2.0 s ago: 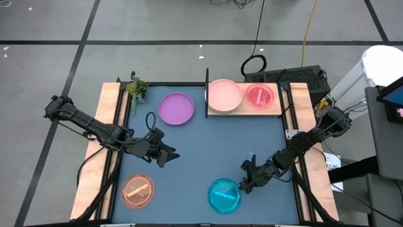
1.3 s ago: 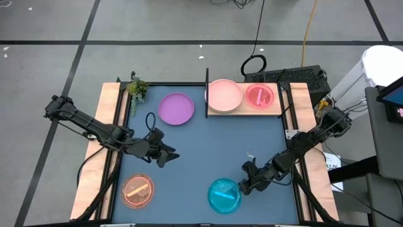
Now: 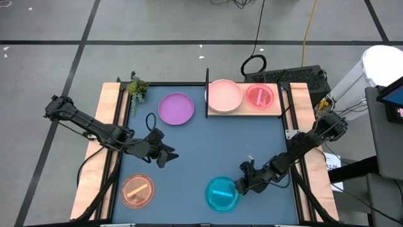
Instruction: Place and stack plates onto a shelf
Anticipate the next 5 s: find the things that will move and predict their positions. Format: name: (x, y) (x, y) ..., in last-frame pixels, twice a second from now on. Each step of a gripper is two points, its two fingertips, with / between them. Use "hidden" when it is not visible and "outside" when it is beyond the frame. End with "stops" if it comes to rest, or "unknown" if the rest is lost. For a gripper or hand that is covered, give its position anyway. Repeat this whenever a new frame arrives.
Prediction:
teal translucent plate: (222, 194) (221, 178) (220, 161) (220, 145) (225, 125) (234, 100) (242, 91) (250, 82) (251, 80) (259, 83) (261, 89)
robot's left gripper: (175, 151)/(179, 156) (174, 151)/(178, 156) (174, 150)/(178, 156) (176, 148)/(180, 153) (177, 142)/(181, 148) (178, 134)/(183, 141) (179, 129)/(183, 137) (179, 125)/(184, 132) (179, 122)/(184, 128) (179, 119)/(184, 125) (179, 116)/(184, 122)
robot's right gripper: (235, 188)/(235, 188) (232, 178)/(232, 178) (232, 161)/(232, 161) (233, 146)/(233, 146) (238, 129)/(238, 129) (244, 111)/(244, 111) (250, 105)/(250, 105) (257, 95)/(257, 95) (257, 94)/(257, 94) (265, 96)/(265, 96) (266, 100)/(266, 100)

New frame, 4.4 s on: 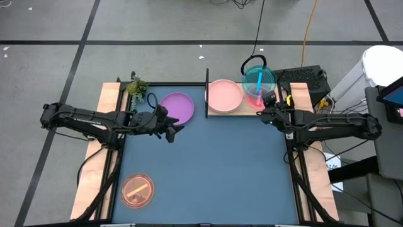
teal translucent plate: (259, 82) (261, 88) (262, 90) (262, 92) (261, 94) stops
robot's left gripper: (179, 120)/(184, 126) (179, 116)/(184, 122) (178, 115)/(184, 120) (178, 114)/(184, 119) (178, 113)/(184, 119) (178, 113)/(184, 119) (178, 113)/(184, 119) (178, 114)/(184, 119) (171, 119)/(178, 122) (158, 111)/(166, 107) (156, 111)/(164, 106)
robot's right gripper: (265, 95)/(265, 95) (266, 99)/(266, 99) (267, 102)/(267, 102) (267, 103)/(267, 103) (268, 104)/(268, 104) (267, 104)/(267, 104) (267, 103)/(268, 105) (267, 101)/(268, 105) (260, 97)/(261, 100) (253, 94)/(253, 97) (249, 93)/(249, 95)

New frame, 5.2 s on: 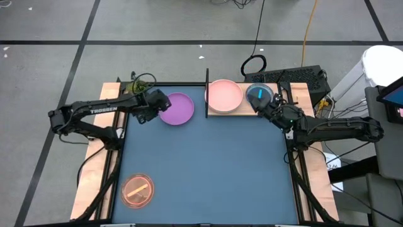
purple plate: (176, 108) (176, 108) (176, 108) (176, 108) (175, 109) (175, 108) (176, 104) (178, 96) (179, 89) (180, 82) (182, 78)
robot's left gripper: (157, 114)/(165, 109) (156, 118)/(163, 113) (155, 120)/(162, 115) (156, 118)/(162, 112) (156, 119)/(162, 114) (157, 118)/(159, 116) (162, 111)/(163, 111) (163, 105)/(164, 105) (168, 99)/(168, 98) (169, 92)/(169, 92) (164, 82)/(164, 82)

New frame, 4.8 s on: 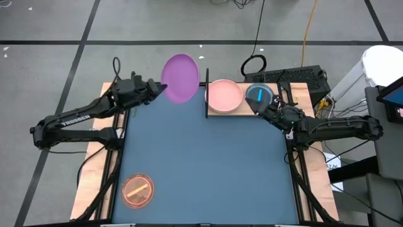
purple plate: (180, 78) (184, 78) (210, 94) (224, 96) (226, 95) (228, 96) (230, 104) (234, 107) (239, 103) (233, 98) (229, 94)
robot's left gripper: (167, 86)/(167, 86) (170, 85)/(170, 85) (192, 99)/(192, 99) (207, 104)/(207, 104) (216, 109)/(216, 109) (215, 107)/(215, 107) (218, 115)/(218, 114) (212, 119)/(212, 119) (225, 112)/(225, 112) (221, 114)/(221, 114) (219, 108)/(219, 107)
robot's right gripper: (246, 98)/(246, 99) (247, 100)/(246, 99) (249, 108)/(248, 107) (259, 104)/(259, 104) stops

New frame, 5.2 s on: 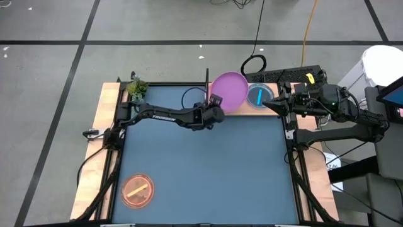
robot's left gripper: (219, 106)/(219, 105) (219, 106)/(220, 105) (220, 106)/(221, 105) (220, 107)/(220, 106) (219, 108)/(220, 104) (224, 105)/(225, 101) (232, 106)/(233, 102) (243, 112)/(246, 111) (218, 129)/(220, 132) (189, 145)/(190, 150) (159, 151)/(161, 155)
robot's right gripper: (261, 103)/(261, 103) (261, 103)/(261, 103) (261, 104)/(261, 104) (261, 104)/(261, 104) (261, 105)/(261, 105) (261, 105)/(261, 105) (261, 105)/(261, 105) (260, 108)/(260, 108) (250, 112)/(250, 112) (235, 119)/(235, 119) (219, 137)/(219, 137)

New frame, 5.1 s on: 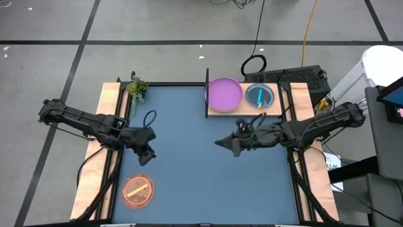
brown translucent plate: (137, 190) (137, 190) (137, 190) (137, 190) (137, 190) (137, 192) (145, 185) (159, 174) (172, 162) (187, 148) (198, 139)
robot's left gripper: (155, 153)/(156, 157) (141, 162)/(142, 171) (137, 162)/(135, 172) (135, 168)/(134, 176) (132, 171)/(132, 179) (132, 176)/(132, 177) (133, 181)/(133, 181) (146, 176)/(146, 176) (159, 158)/(159, 158) (174, 139)/(174, 139) (183, 129)/(183, 129)
robot's right gripper: (216, 141)/(216, 141) (212, 150)/(212, 150) (212, 150)/(212, 150) (213, 153)/(213, 153) (213, 153)/(213, 153) (213, 153)/(213, 153) (213, 153)/(213, 153) (213, 152)/(213, 152) (214, 142)/(214, 142) (212, 136)/(213, 135) (213, 132)/(216, 127)

